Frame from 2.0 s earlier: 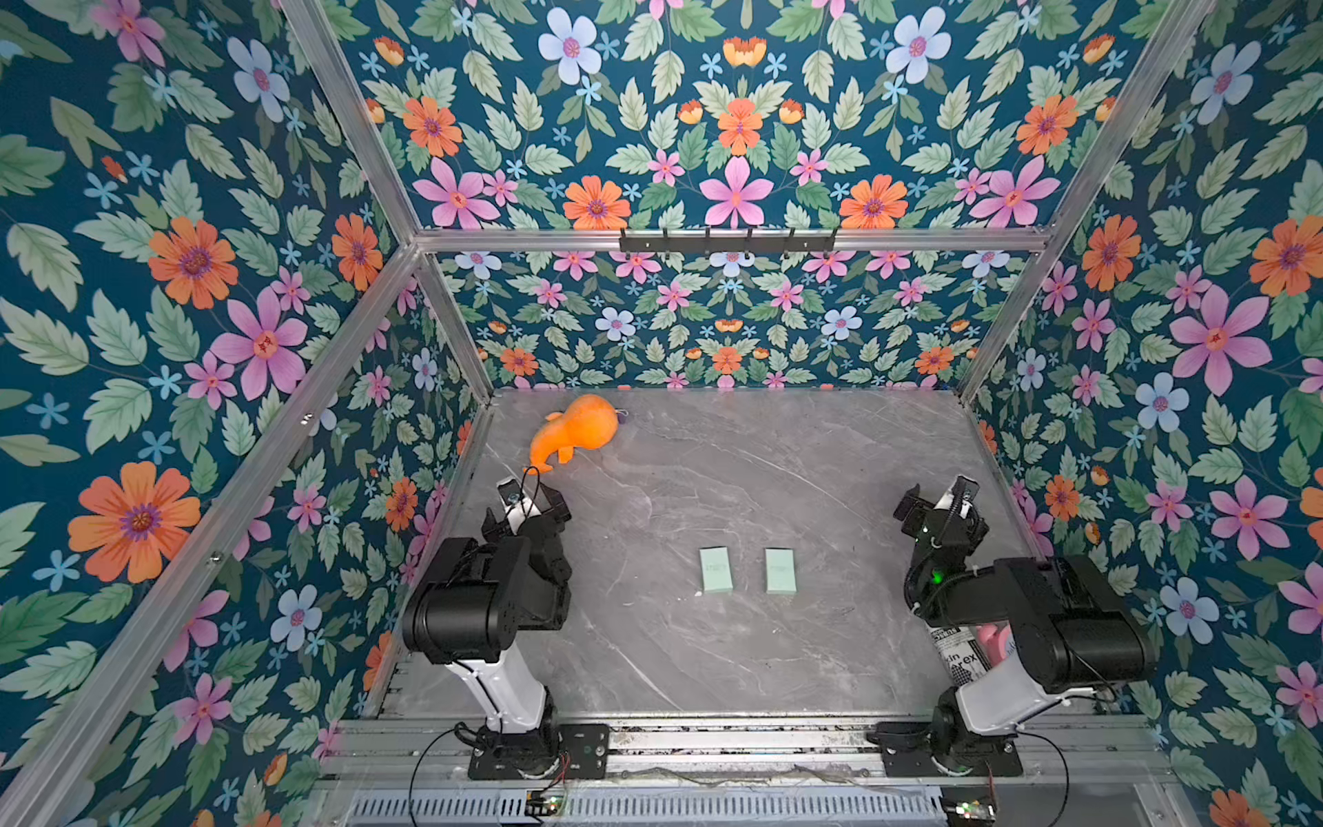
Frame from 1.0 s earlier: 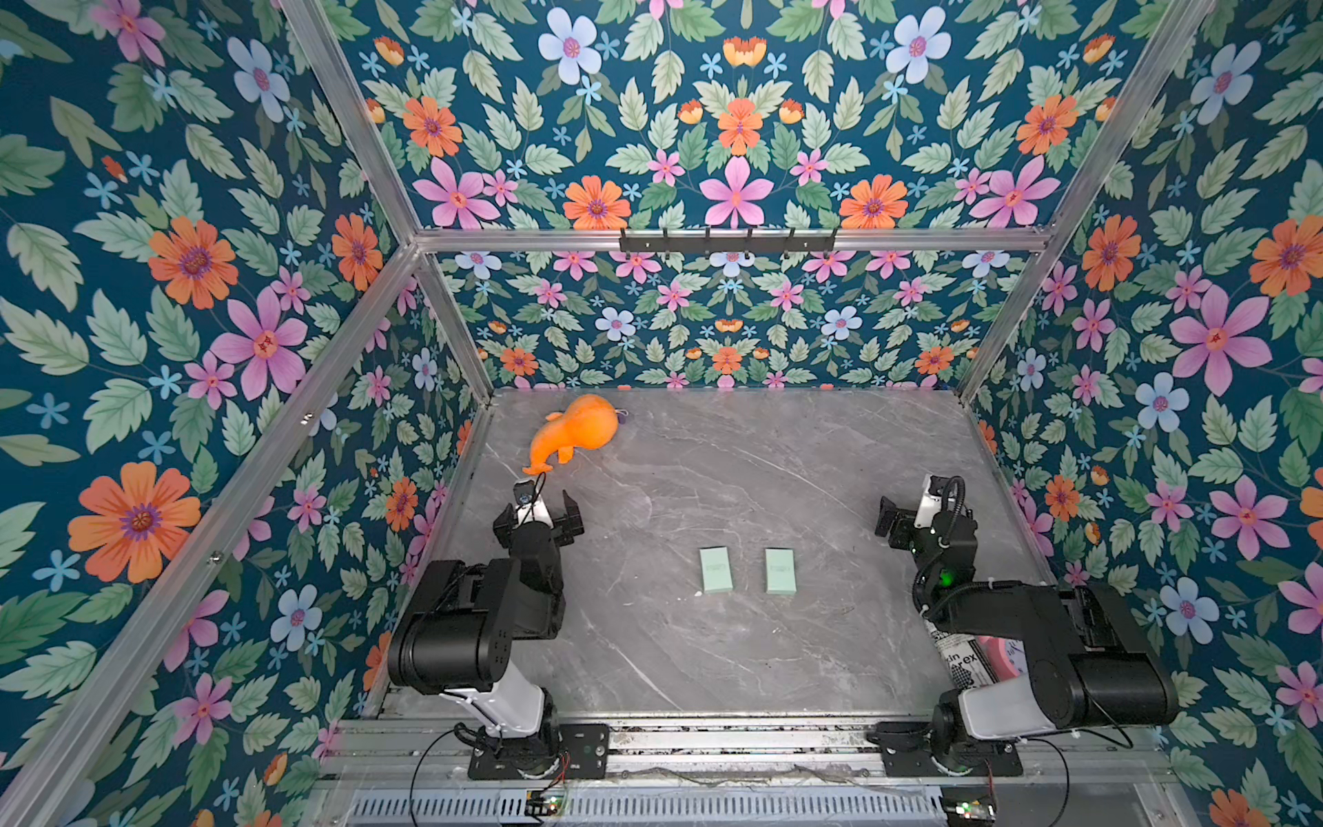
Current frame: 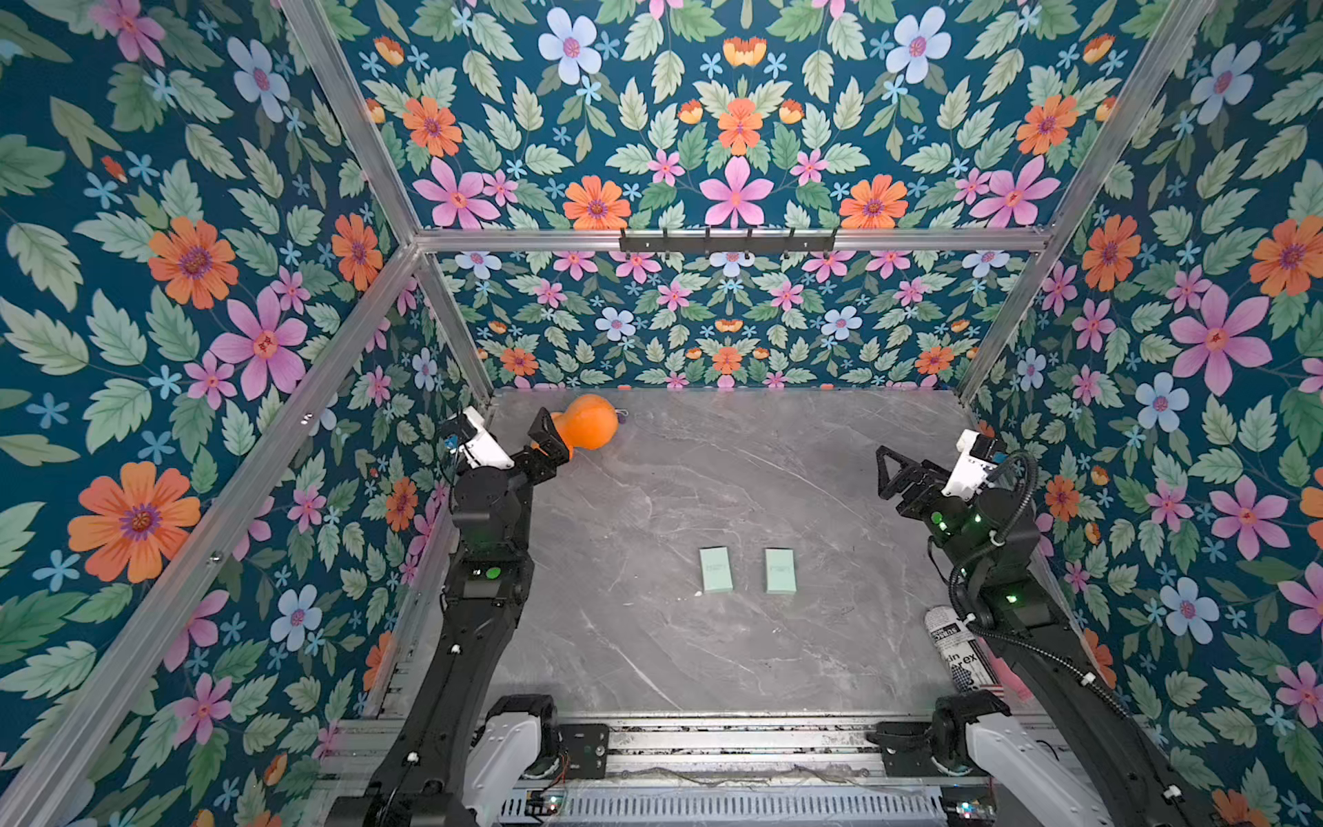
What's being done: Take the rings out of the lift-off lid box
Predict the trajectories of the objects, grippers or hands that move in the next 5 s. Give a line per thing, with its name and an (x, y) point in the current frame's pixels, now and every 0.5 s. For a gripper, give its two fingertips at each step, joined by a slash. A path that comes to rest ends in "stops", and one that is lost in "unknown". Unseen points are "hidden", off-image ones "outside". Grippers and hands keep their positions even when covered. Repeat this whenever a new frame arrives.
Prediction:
robot's left gripper: (495, 434)/(546, 411) (544, 501)/(591, 479) (566, 564)/(617, 545) (582, 577)/(634, 562) (599, 577)/(653, 568) (604, 577)/(658, 570) (616, 575)/(670, 574) (663, 571)/(711, 599) (716, 560)/(744, 615) (736, 547)/(760, 603) (743, 547)/(765, 601)
robot's right gripper: (880, 448)/(921, 462) (814, 514)/(861, 521) (781, 564)/(831, 565) (763, 568)/(806, 568) (760, 573)/(797, 572) (765, 577)/(796, 575) (769, 574)/(793, 573) (770, 562)/(793, 559) (768, 568)/(788, 563) (762, 582)/(779, 575) (758, 584)/(775, 577)

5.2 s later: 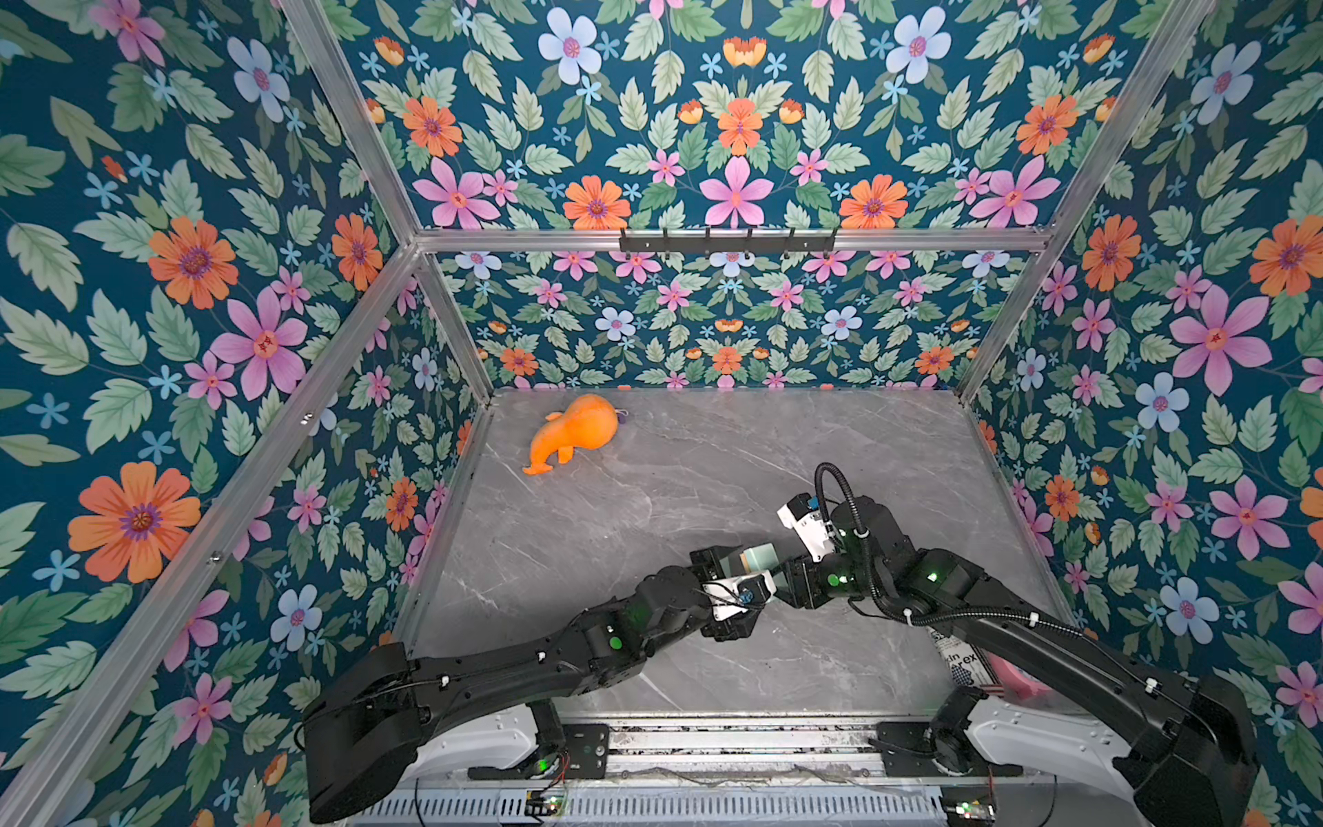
mint green box lid: (761, 562) (759, 561) (757, 558) (761, 560) (780, 561) (835, 552) (848, 562) (850, 573) (851, 581) (850, 583) hidden
tan box base with black insert: (755, 564) (752, 564) (748, 562) (746, 562) (743, 563) (757, 566) (790, 589) (793, 595) stops
robot's left gripper: (742, 548)/(763, 600) (739, 548)/(760, 598) (739, 549)/(758, 594) (738, 549)/(757, 592) (724, 550)/(744, 590) (734, 558)/(763, 591) (767, 582)/(802, 607) (770, 595)/(808, 614) (772, 599)/(812, 614) (774, 599)/(821, 617) (767, 571)/(822, 594)
robot's right gripper: (758, 583)/(774, 575) (756, 583)/(772, 575) (752, 581)/(769, 573) (755, 580)/(771, 571) (768, 578)/(785, 570) (825, 562)/(847, 567) (838, 572)/(859, 580) (839, 579)/(861, 588) (837, 577)/(863, 588) (838, 571)/(867, 583) (829, 578)/(855, 586)

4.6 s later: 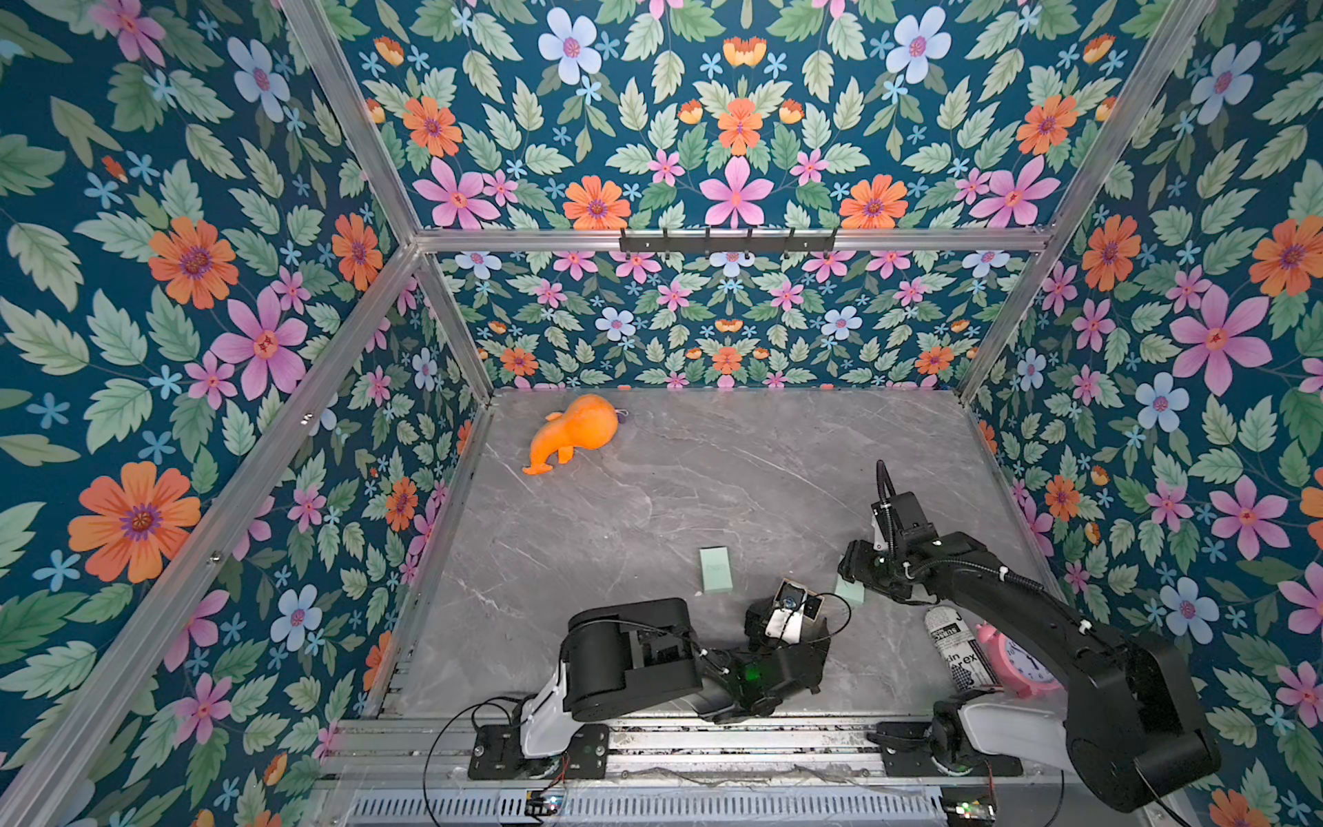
robot's left gripper: (774, 599)/(823, 619) (754, 558)/(810, 580) (687, 543)/(742, 548) (697, 559)/(751, 563) (702, 565)/(755, 569) (707, 573)/(758, 575) (715, 584)/(762, 584) (732, 602)/(771, 601) (744, 608)/(773, 607) (755, 608)/(770, 608) (758, 608)/(772, 608)
robot's right gripper: (838, 569)/(868, 581) (824, 583)/(847, 590) (809, 599)/(824, 602) (806, 599)/(820, 601) (805, 602)/(817, 604) (807, 604)/(817, 605) (806, 602)/(813, 603) (799, 600)/(803, 600) (793, 599)/(796, 599) stops

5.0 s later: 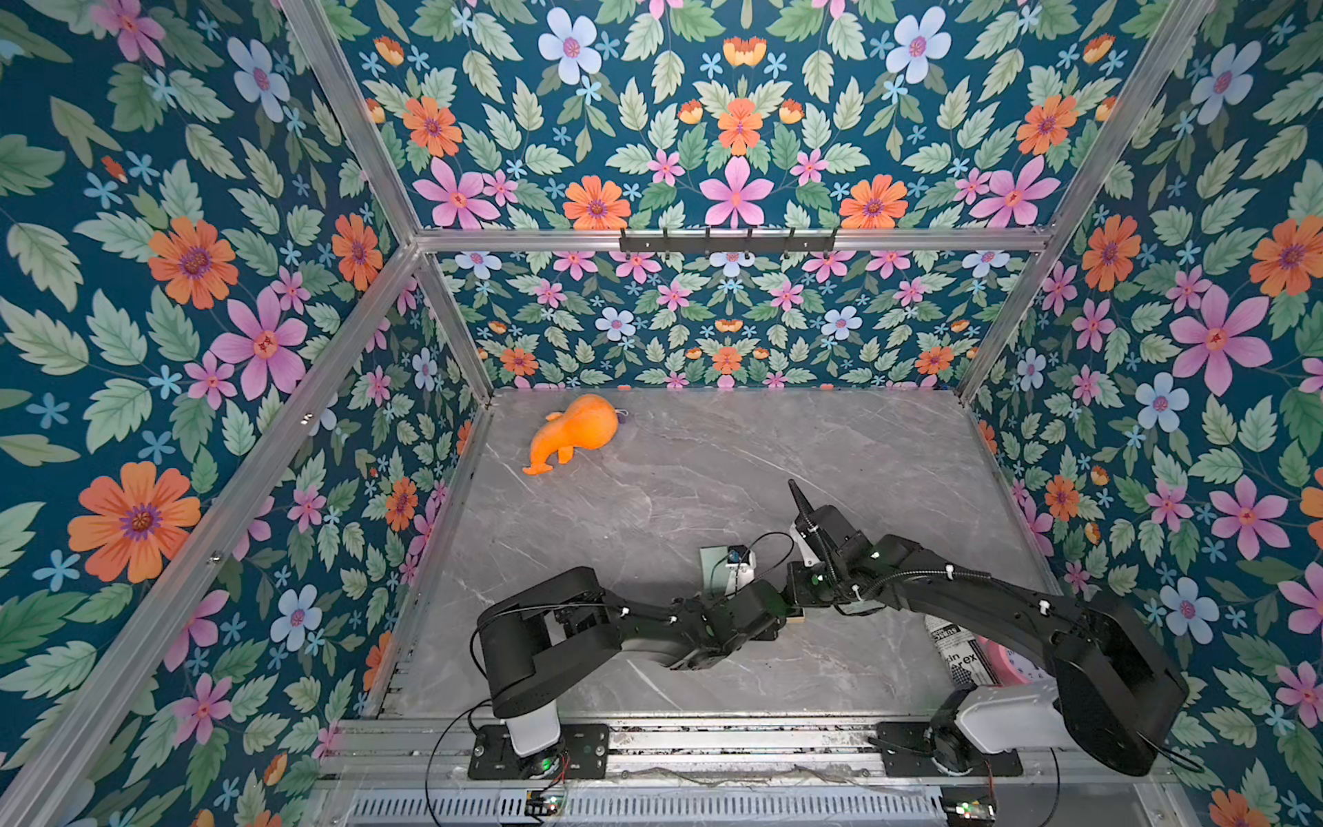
tan box base with black insert: (783, 606) (777, 614) (761, 614) stops
robot's left gripper: (758, 608)/(772, 608) (751, 611)/(765, 610) (733, 613)/(747, 610) stops
robot's right gripper: (786, 593)/(789, 593) (807, 586)/(810, 587) (801, 607)/(804, 608) (797, 609)/(802, 611) (804, 601)/(816, 603) (766, 601)/(780, 600) (752, 609)/(766, 608) stops

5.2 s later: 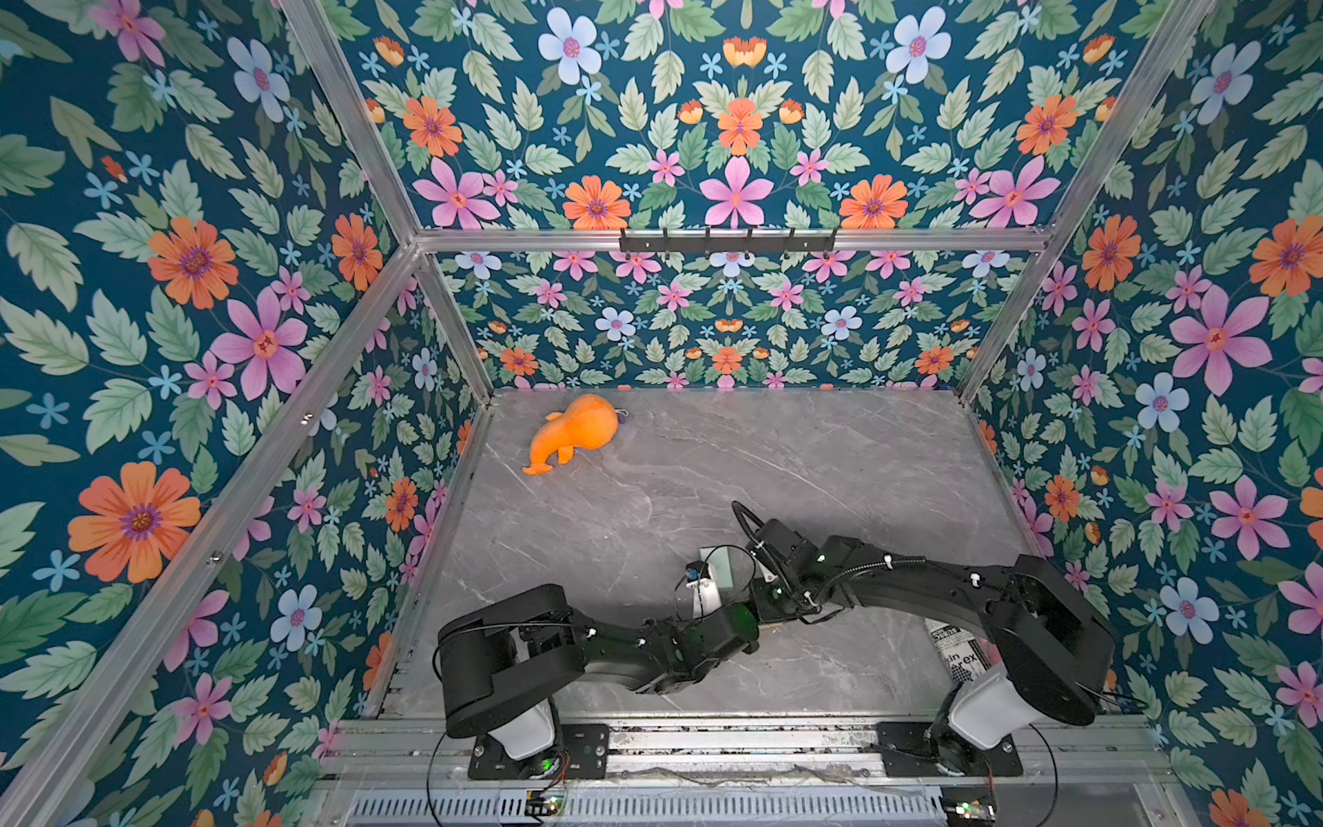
robot's left gripper: (731, 616)/(745, 612) (733, 615)/(748, 611) (735, 614)/(750, 610) (729, 617)/(746, 613) (724, 608)/(758, 603) (731, 631)/(781, 622) (735, 638)/(784, 623) (740, 632)/(787, 614) (740, 620)/(784, 598) (734, 600)/(776, 577) (743, 628)/(785, 605)
robot's right gripper: (756, 613)/(760, 612) (761, 610)/(764, 610) (765, 609)/(768, 609) (773, 608)/(776, 609) (805, 635)/(808, 636) (804, 634)/(807, 635) (816, 635)/(821, 636) (825, 640)/(834, 642) (825, 631)/(842, 634) (822, 632)/(841, 635) (821, 602)/(867, 613)

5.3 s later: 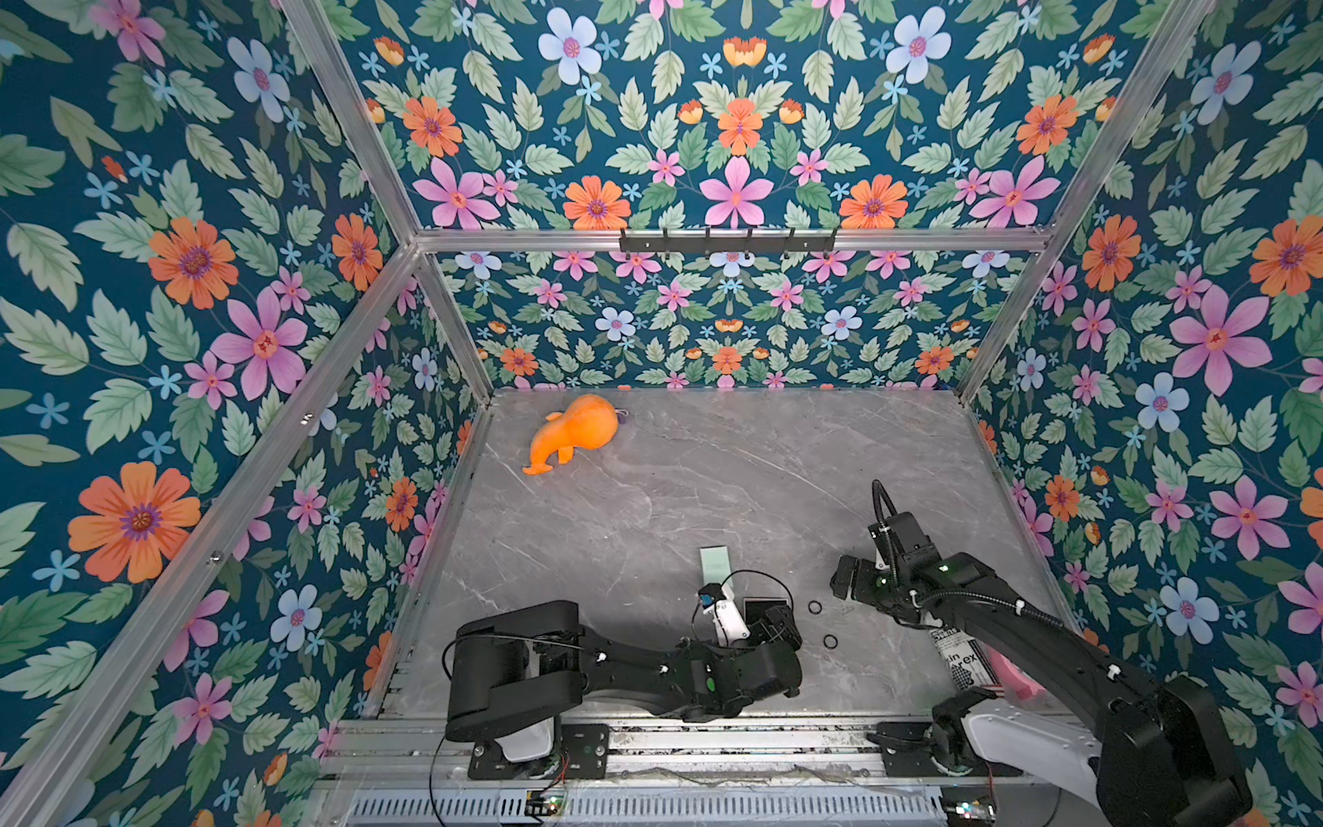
mint green box lid: (850, 583) (850, 583) (850, 583) (850, 583) (850, 583) (839, 585) (839, 583) (839, 581) (839, 579) (827, 567) (788, 579)
robot's left gripper: (747, 635)/(788, 610) (746, 627)/(784, 600) (747, 603)/(783, 574) (750, 572)/(789, 548) (699, 548)/(750, 535) (619, 545)/(679, 543) (571, 544)/(635, 545) stops
robot's right gripper: (832, 584)/(881, 601) (823, 574)/(872, 591) (825, 576)/(865, 588) (832, 577)/(864, 586) (836, 579)/(862, 586) (825, 576)/(849, 579) (819, 575)/(859, 577) (820, 578)/(854, 580) (825, 582)/(853, 584) (812, 572)/(838, 571) (775, 599)/(799, 591)

